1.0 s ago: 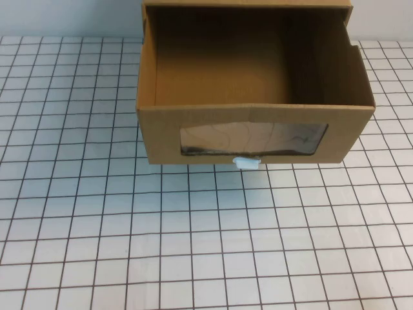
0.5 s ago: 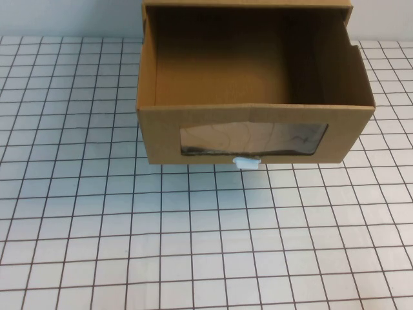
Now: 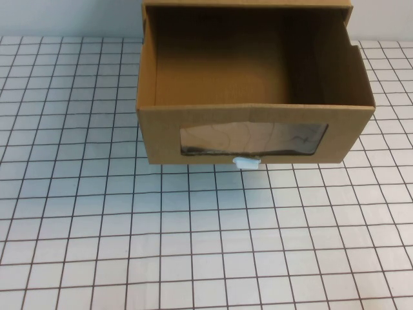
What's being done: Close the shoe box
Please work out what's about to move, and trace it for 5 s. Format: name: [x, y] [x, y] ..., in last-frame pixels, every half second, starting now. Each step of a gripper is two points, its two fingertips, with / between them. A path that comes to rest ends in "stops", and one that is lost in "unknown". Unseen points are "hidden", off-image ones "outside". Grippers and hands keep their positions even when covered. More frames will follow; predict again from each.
brown cardboard shoe box drawer: [252, 85] [252, 85] [252, 85] [252, 85] [252, 85] [252, 85] [252, 85] [251, 83] [248, 72] [246, 62] [244, 56]
black robot gripper: outside outside outside outside outside outside [301, 125]/[303, 134] [261, 154]/[263, 163] [249, 110]/[250, 118] [237, 66]/[237, 74] [232, 46]/[233, 53]

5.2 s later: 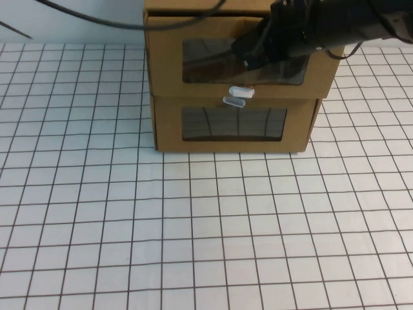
brown cardboard shoe box drawer: [244, 56] [243, 56] [243, 54] [243, 49] stops
black robot gripper: [232, 44]/[234, 51] [213, 39]/[215, 47] [220, 21]/[222, 30] [225, 19]/[226, 28] outside outside outside outside outside outside outside

